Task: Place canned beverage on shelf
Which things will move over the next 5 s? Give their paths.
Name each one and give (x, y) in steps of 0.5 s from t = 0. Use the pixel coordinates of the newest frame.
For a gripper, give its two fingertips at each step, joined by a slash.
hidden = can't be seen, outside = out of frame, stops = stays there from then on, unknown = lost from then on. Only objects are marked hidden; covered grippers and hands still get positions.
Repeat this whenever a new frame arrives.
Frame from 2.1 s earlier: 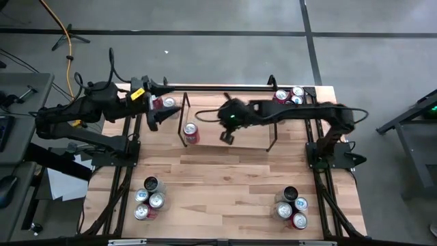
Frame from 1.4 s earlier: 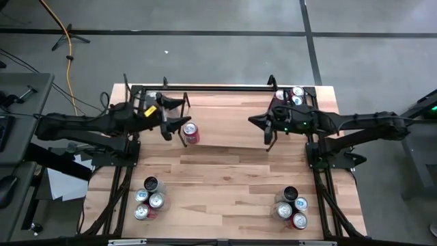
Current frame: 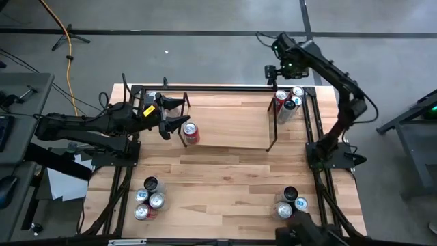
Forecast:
red soda can: (279, 100) (279, 100) (279, 100) (279, 100) (268, 92) (245, 98) (236, 128) (238, 132) stops
robot's right gripper: (273, 80)/(287, 79) (275, 95)/(289, 95) (273, 96)/(287, 96) (273, 97)/(285, 97) (268, 83)/(280, 81) (244, 99)/(252, 91) (236, 129)/(243, 119) (233, 130)/(240, 120) stops

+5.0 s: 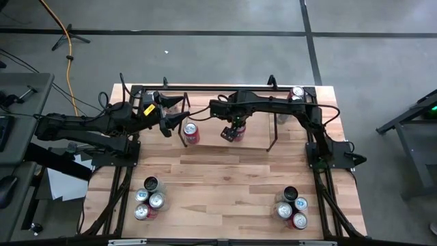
red soda can: (238, 133) (238, 132) (237, 131) (237, 131) (237, 131) (236, 131) (234, 130) (230, 128) (223, 126) (212, 121) (208, 120)
robot's right gripper: (232, 134)/(240, 122) (231, 134)/(240, 119) (231, 113)/(240, 97) (253, 128)/(262, 113) (251, 136)/(255, 127) (248, 132)/(248, 132) (241, 132)/(241, 132) (239, 129)/(239, 129) (230, 128)/(230, 128) (220, 122)/(220, 122) (215, 113)/(215, 113)

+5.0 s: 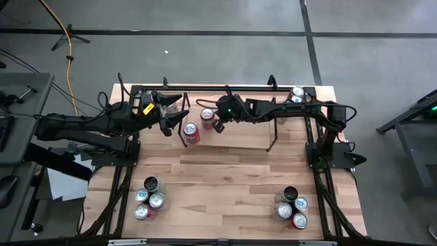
red soda can: (208, 120) (199, 120) (197, 121) (197, 121) (197, 121) stops
robot's left gripper: (183, 96)/(188, 110) (183, 96)/(188, 110) (180, 94)/(184, 108) (167, 88)/(171, 101) (168, 88)/(173, 100) (168, 88)/(173, 100) (167, 88)/(172, 101) (170, 95)/(175, 107) stops
robot's right gripper: (215, 113)/(215, 113) (207, 114)/(207, 114) (203, 111)/(203, 111) (207, 112)/(207, 112) (205, 120)/(205, 120) (201, 117)/(201, 117) (209, 114)/(209, 114) (232, 108)/(232, 108) (243, 110)/(243, 110) stops

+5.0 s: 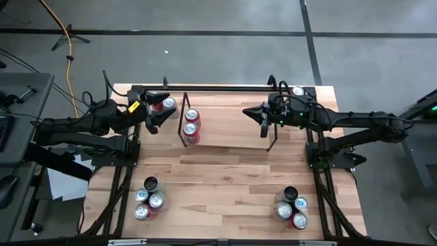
silver can with black lid: (285, 195) (285, 195) (285, 195) (285, 195) (285, 195) (285, 195) (285, 195) (285, 195) hidden hidden (246, 138)
robot's right gripper: (243, 111)/(243, 111) (243, 112)/(243, 112) (243, 112)/(243, 112) (242, 112)/(245, 107) (243, 118)/(248, 104) (265, 153)/(274, 146) (286, 191)/(303, 184) (281, 197)/(299, 191) (281, 196)/(298, 190) (285, 195)/(296, 190) (265, 154)/(275, 148)

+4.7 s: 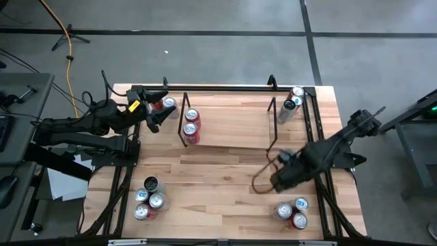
silver can with black lid: hidden (246, 138) (233, 128) (234, 128) (253, 132) (260, 133) (259, 133) stops
robot's left gripper: (169, 92)/(174, 105) (167, 90)/(172, 103) (167, 89)/(171, 101) (176, 95)/(180, 107) (183, 99)/(187, 111) stops
robot's right gripper: (284, 182)/(295, 177) (251, 139)/(260, 132) (237, 128)/(244, 120) (237, 129)/(244, 121) (256, 132)/(264, 125) (261, 134)/(269, 128) (256, 134)/(267, 126) (255, 131)/(264, 122) (257, 123)/(266, 114) (260, 128)/(273, 126) (253, 127)/(266, 127)

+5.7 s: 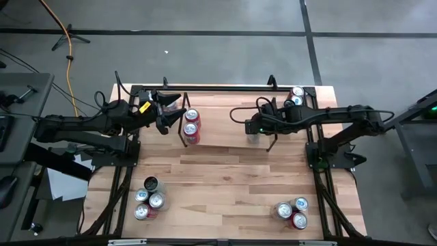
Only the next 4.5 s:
silver can with black lid: (254, 132) (251, 131) (239, 129) (222, 127) (214, 130) (211, 131) (208, 131) stops
robot's left gripper: (182, 96)/(185, 108) (182, 96)/(185, 108) (182, 96)/(185, 108) (182, 95)/(185, 108) (175, 88)/(176, 100) (162, 83)/(160, 96) stops
robot's right gripper: (251, 126)/(263, 126) (250, 125)/(261, 125) (232, 126)/(240, 122) (220, 127)/(226, 119) (211, 133)/(214, 123) (207, 134)/(210, 124) stops

